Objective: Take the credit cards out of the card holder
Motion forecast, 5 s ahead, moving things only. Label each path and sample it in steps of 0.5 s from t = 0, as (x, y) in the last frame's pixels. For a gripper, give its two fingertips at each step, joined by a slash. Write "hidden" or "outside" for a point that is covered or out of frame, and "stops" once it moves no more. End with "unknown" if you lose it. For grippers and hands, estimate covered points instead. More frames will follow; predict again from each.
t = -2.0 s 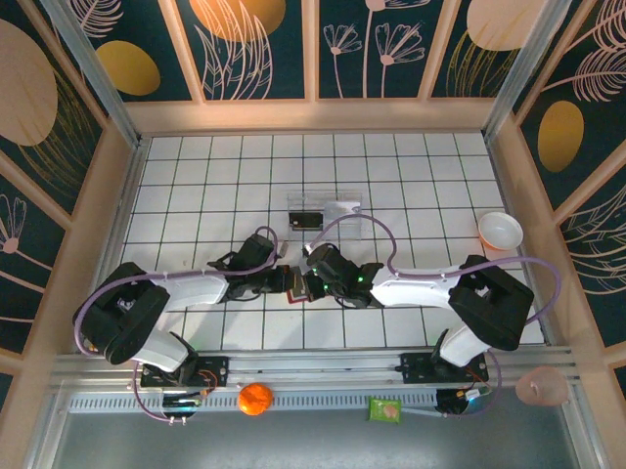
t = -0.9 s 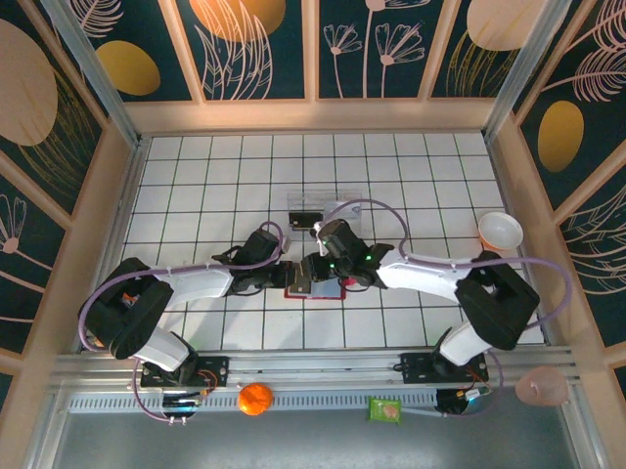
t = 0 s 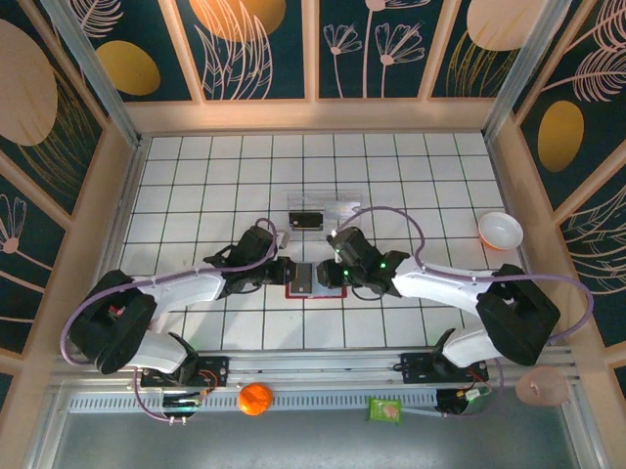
black credit card: (301, 278) (301, 278) (302, 278) (304, 278) (305, 278) (305, 278) (305, 278) (310, 270) (316, 261) (322, 252) (314, 246)
robot's left gripper: (293, 271)/(295, 271) (294, 269)/(297, 269) (295, 271)/(297, 271) (291, 273)/(293, 273) (296, 273)/(297, 273) (295, 273)/(295, 273) (295, 274)/(295, 274) (295, 274)/(295, 274) (293, 275)/(294, 275) (295, 260)/(305, 261) (295, 246)/(298, 247)
robot's right gripper: (320, 275)/(327, 274) (303, 277)/(310, 277) (303, 276)/(310, 277) (306, 276)/(314, 277) (309, 268)/(316, 267) (311, 274)/(317, 275) (310, 276)/(316, 277) (315, 276)/(315, 276) (327, 271)/(327, 271) (334, 253)/(335, 253) (323, 241)/(323, 241)

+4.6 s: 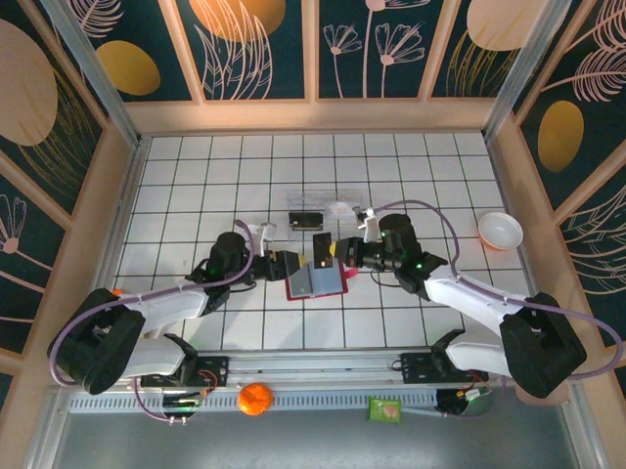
black credit card: (323, 250) (312, 245) (304, 242) (301, 238) (306, 214) (309, 202) (309, 216) (307, 223) stops
robot's left gripper: (294, 258)/(304, 259) (295, 246)/(298, 247) (297, 246)/(298, 247) (298, 244)/(298, 244) (303, 213)/(303, 213) (304, 199)/(304, 199) (301, 212)/(301, 212) (301, 213)/(301, 213) (302, 221)/(302, 221) stops
robot's right gripper: (332, 249)/(332, 249) (322, 239)/(322, 239) (316, 240)/(316, 240) (314, 241)/(316, 241) (354, 236)/(355, 237) (367, 239)/(368, 239) stops

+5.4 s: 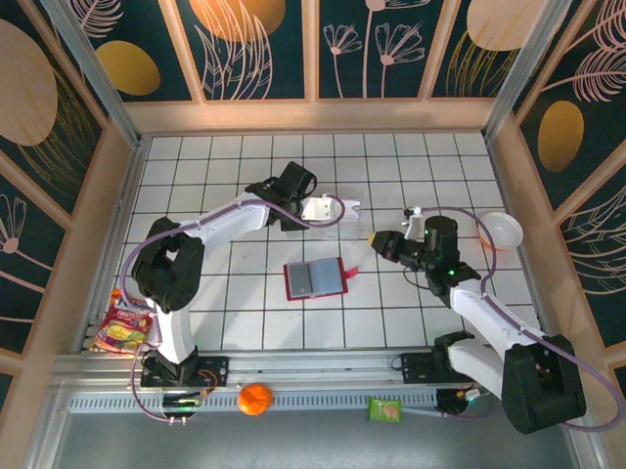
robot's left gripper: (303, 213)/(303, 213) (303, 200)/(303, 204) (278, 139)/(290, 147) (235, 158)/(252, 156) (236, 195)/(255, 191) (262, 159)/(277, 156) (278, 166)/(291, 165) (279, 178)/(290, 177) (277, 185)/(288, 183) stops
robot's right gripper: (369, 238)/(370, 238) (369, 238)/(370, 239) (335, 241)/(342, 242) (307, 224)/(319, 225) (299, 201)/(315, 197) (315, 217)/(330, 215) (325, 221)/(339, 220) (316, 230)/(326, 230) (295, 233)/(303, 233) (291, 228)/(299, 228) (292, 222)/(299, 222)

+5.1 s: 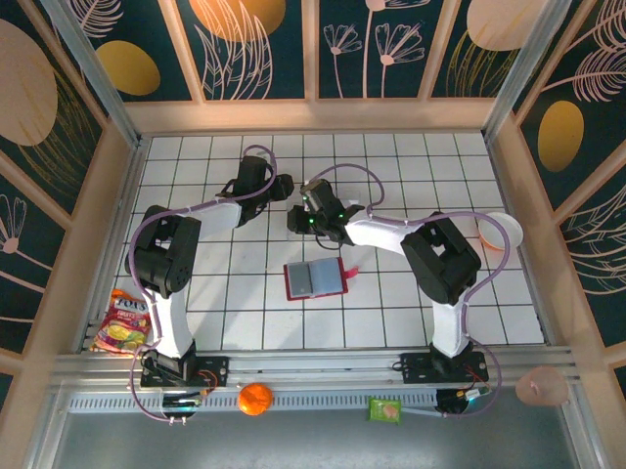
robot's left gripper: (277, 184)/(289, 182) (278, 185)/(290, 183) (278, 182)/(290, 180) (252, 161)/(272, 158) (221, 200)/(250, 191) (225, 208)/(251, 200) (269, 239)/(274, 238) (289, 269)/(289, 269) (286, 275)/(286, 275) (286, 273)/(286, 273) (313, 272)/(313, 272)
robot's right gripper: (292, 220)/(300, 221) (291, 217)/(301, 217) (297, 208)/(308, 208) (311, 259)/(324, 256) (293, 288)/(305, 280) (296, 287)/(300, 283) (304, 274)/(304, 274) (302, 271)/(302, 271) (328, 270)/(340, 270) (295, 266)/(303, 264) (328, 248)/(336, 248)

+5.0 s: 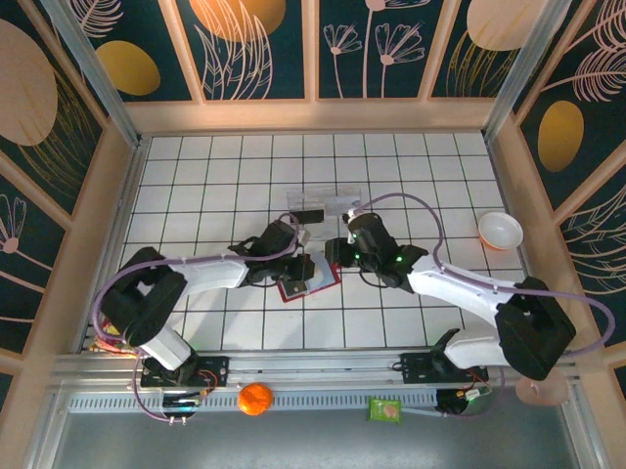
black credit card: (292, 280) (292, 280) (294, 280) (295, 278) (295, 278) (297, 277) (301, 274) (304, 271) stops
robot's left gripper: (313, 271)/(313, 271) (318, 273)/(318, 273) (287, 273)/(287, 273) (289, 272)/(289, 272) (283, 271)/(283, 271) (278, 271)/(279, 271) (278, 270)/(279, 270) (287, 264)/(287, 264) (299, 260)/(299, 260) (297, 268)/(297, 268) (295, 272)/(295, 272)
robot's right gripper: (327, 248)/(336, 248) (333, 250)/(342, 250) (312, 269)/(318, 268) (326, 287)/(332, 286) (293, 273)/(303, 271) (297, 279)/(306, 279) (302, 275)/(311, 275) (305, 261)/(315, 260) (307, 264)/(316, 264) (311, 270)/(319, 271) (311, 273)/(317, 274)

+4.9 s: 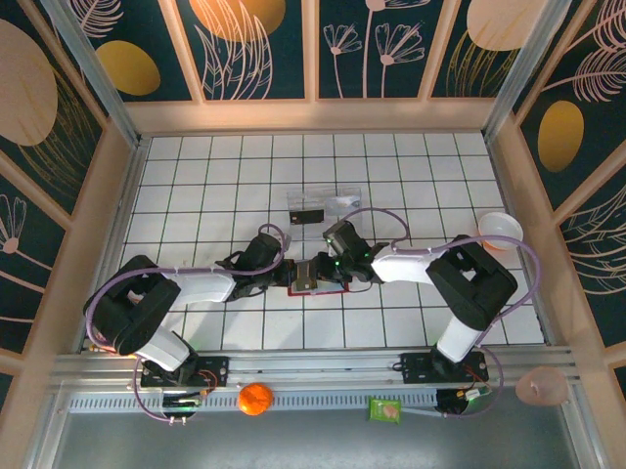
black credit card: (306, 275) (306, 275) (308, 272) (318, 257) (324, 242) (313, 233) (307, 233) (306, 230) (318, 209) (323, 196) (310, 209)
robot's left gripper: (295, 272)/(295, 272) (295, 272)/(295, 272) (296, 272)/(296, 272) (296, 273)/(296, 273) (293, 248)/(301, 249) (296, 235)/(299, 239) (298, 237)/(298, 238) (299, 239)/(299, 239) (311, 220)/(311, 220) (318, 197)/(318, 197) (303, 208)/(303, 208)
robot's right gripper: (311, 273)/(318, 274) (313, 275)/(314, 275) (317, 274)/(317, 274) (336, 270)/(336, 270) (333, 240)/(333, 240) (325, 231)/(325, 231) (318, 231)/(319, 231) (317, 233)/(317, 233) (353, 223)/(354, 223) (375, 235)/(375, 235) (381, 236)/(381, 236)

